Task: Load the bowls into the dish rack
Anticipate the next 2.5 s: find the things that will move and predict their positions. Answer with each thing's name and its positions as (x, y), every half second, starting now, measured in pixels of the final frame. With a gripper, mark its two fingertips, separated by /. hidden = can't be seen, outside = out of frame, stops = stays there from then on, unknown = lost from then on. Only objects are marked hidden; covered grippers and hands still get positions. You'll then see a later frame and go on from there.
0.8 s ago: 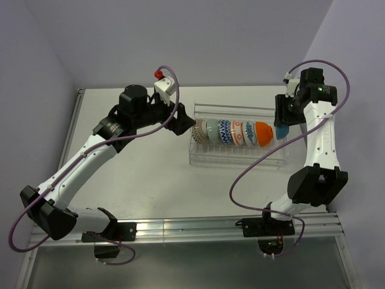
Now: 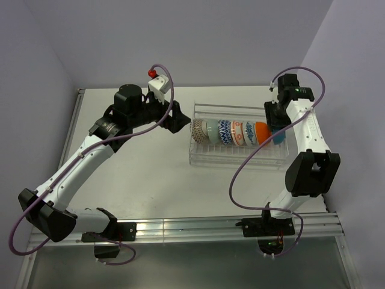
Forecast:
robot's right gripper: (271, 131)/(284, 129) (269, 132)/(281, 130) (269, 135)/(281, 133) (270, 138)/(282, 135) (266, 137)/(285, 133) (263, 126)/(284, 123)

